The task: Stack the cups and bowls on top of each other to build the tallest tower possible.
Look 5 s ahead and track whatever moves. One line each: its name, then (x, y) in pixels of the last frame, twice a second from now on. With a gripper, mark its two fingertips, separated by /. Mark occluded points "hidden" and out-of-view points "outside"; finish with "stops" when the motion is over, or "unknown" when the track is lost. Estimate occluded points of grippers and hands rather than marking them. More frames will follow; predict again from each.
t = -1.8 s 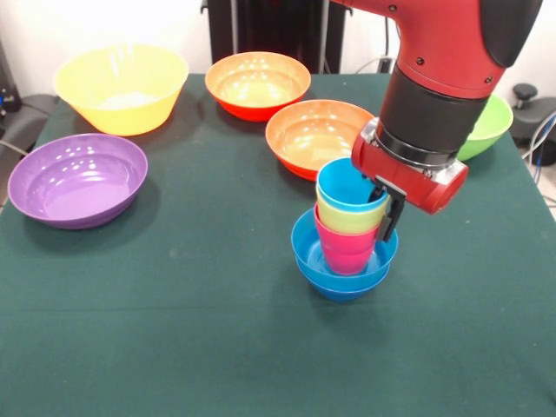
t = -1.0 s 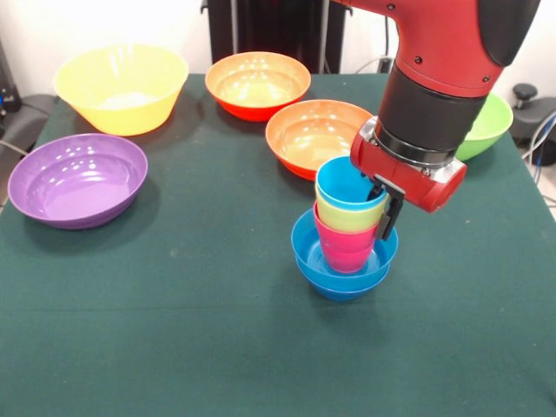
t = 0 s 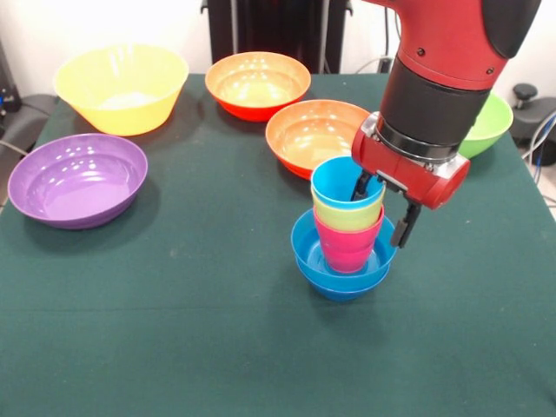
gripper: (392, 243)/(360, 222) (388, 242)/(356, 220) (376, 232)/(345, 210) (374, 223)/(341, 200) (393, 213)/(356, 190) (408, 212)/(369, 190) (421, 170)/(380, 147) (431, 138)/(389, 116) (439, 136)/(397, 112) (497, 141)/(456, 118) (503, 150)/(463, 128)

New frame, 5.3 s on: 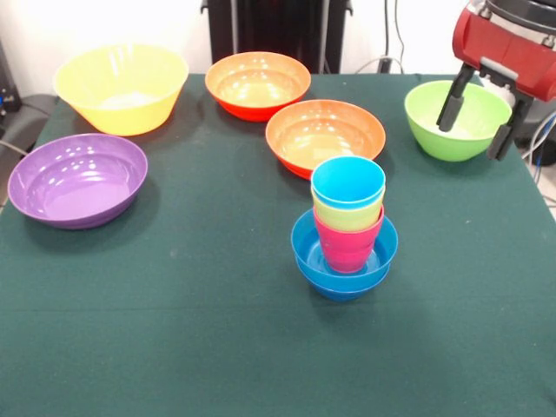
gripper: (490, 154)/(453, 133) (507, 149)/(472, 129) (538, 141)/(503, 120) (533, 137)/(501, 116) (505, 137)/(477, 116) (507, 144)/(480, 124) (515, 150)/(488, 130) (517, 147)/(491, 128) (521, 135)/(497, 116) (520, 132)/(497, 113) (518, 139)/(495, 122)

